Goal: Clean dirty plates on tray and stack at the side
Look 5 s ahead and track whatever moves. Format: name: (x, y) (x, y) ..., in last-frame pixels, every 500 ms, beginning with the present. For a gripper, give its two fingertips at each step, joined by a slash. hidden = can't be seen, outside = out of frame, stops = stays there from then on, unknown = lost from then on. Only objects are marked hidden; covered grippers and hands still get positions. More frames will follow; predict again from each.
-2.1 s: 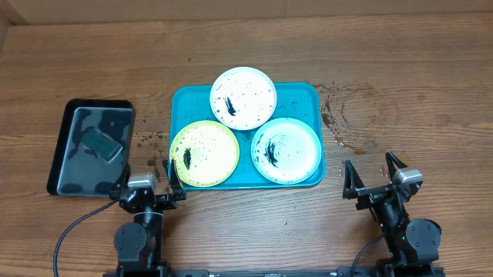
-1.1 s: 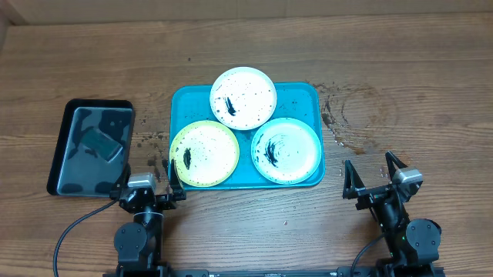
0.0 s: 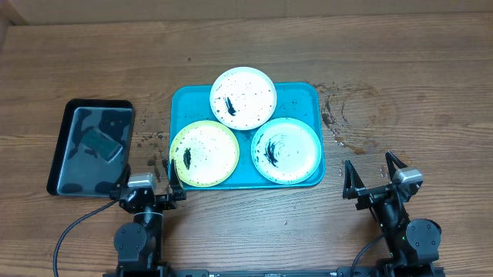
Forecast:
robot's left gripper: (130, 165)/(171, 161) (139, 163)/(179, 161) (171, 165)/(194, 163) (142, 156)/(178, 154) (129, 140)/(167, 123) (114, 140)/(148, 116) (79, 164)/(100, 129) (69, 152)/(93, 120) (96, 161)/(119, 136) (104, 161)/(119, 145) (111, 154)/(112, 152)

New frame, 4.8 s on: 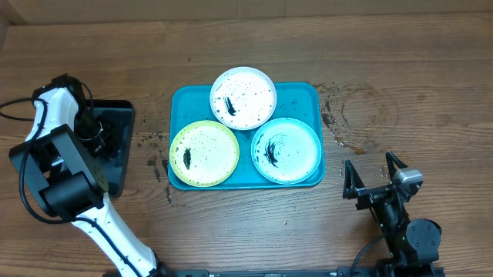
robot's left gripper: (111, 155)/(113, 152) (95, 159)/(119, 134) (86, 149)/(110, 124) (92, 140)/(98, 134) (86, 157)/(108, 137) (97, 162)/(106, 155) (88, 168)/(115, 145) (109, 169)/(119, 159) (98, 163)/(122, 138) (103, 145)/(109, 139) (87, 152)/(111, 127)

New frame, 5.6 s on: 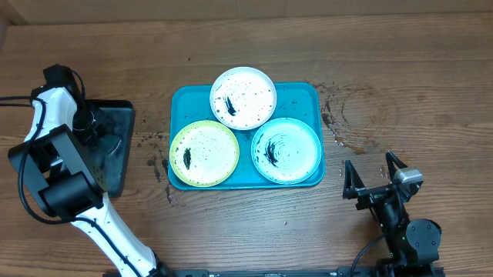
dark green sponge: (104, 142) (107, 143) (107, 143) (106, 140) (106, 138) (105, 136) (104, 137) (103, 138) (102, 138) (101, 137) (99, 132)
robot's left gripper: (96, 137)/(97, 136) (97, 163)/(121, 138) (118, 150)/(119, 149) (103, 153)/(126, 127) (108, 143)/(112, 138) (97, 153)/(118, 130) (101, 145)/(110, 136) (87, 154)/(112, 130) (91, 147)/(107, 131) (99, 140)/(100, 140) (92, 125)/(93, 125)

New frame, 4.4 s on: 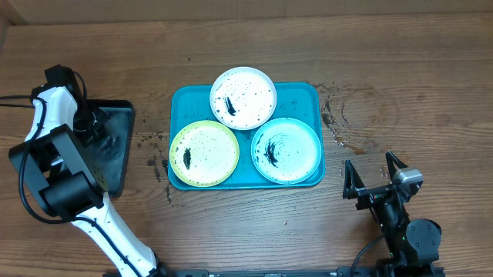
dark green sponge: (102, 138) (100, 133) (98, 127) (90, 112) (87, 102) (88, 108) (91, 128) (89, 137) (102, 118) (140, 103) (200, 141)
robot's left gripper: (99, 139)/(99, 138) (93, 131)/(93, 131) (100, 126)/(100, 126) (93, 111)/(93, 110) (98, 94)/(98, 94) (107, 121)/(107, 121) (94, 125)/(94, 125) (75, 124)/(75, 124) (82, 117)/(82, 117) (148, 97)/(149, 97) (216, 139)/(217, 138)

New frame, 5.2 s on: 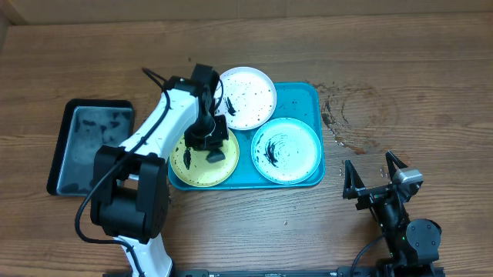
robot's left gripper: (213, 149)/(219, 147) (196, 136)/(224, 130) (137, 119)/(178, 103) (141, 126)/(180, 110) (146, 129)/(185, 112) (152, 131)/(190, 114) (152, 129)/(190, 113) (154, 127)/(187, 114) (160, 132)/(185, 123) (160, 133)/(188, 124) (162, 133)/(191, 124)
robot's right gripper: (348, 160)/(386, 153) (348, 160)/(386, 153) (348, 160)/(386, 153) (345, 175)/(379, 147) (336, 162)/(366, 129) (283, 118)/(289, 105) (247, 107)/(278, 105) (241, 124)/(258, 124) (235, 139)/(245, 138) (238, 145)/(245, 145) (238, 152)/(244, 152)

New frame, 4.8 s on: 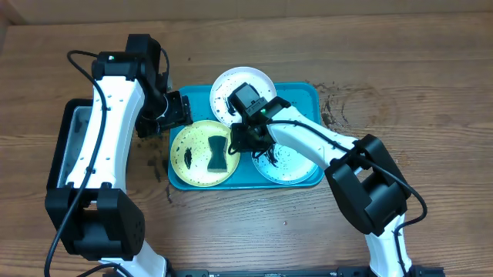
dark green sponge: (217, 154) (219, 154) (216, 155) (216, 155) (216, 155) (215, 156) (209, 157) (186, 155) (212, 148) (196, 155) (200, 141)
robot's left gripper: (162, 133)/(190, 124) (170, 135)/(198, 128) (194, 144)/(215, 140) (205, 146)/(222, 143) (204, 147)/(220, 144) (207, 152)/(222, 149) (204, 152)/(204, 152) (175, 147)/(175, 147) (213, 141)/(213, 141) (185, 150)/(186, 150) (191, 129)/(191, 129)

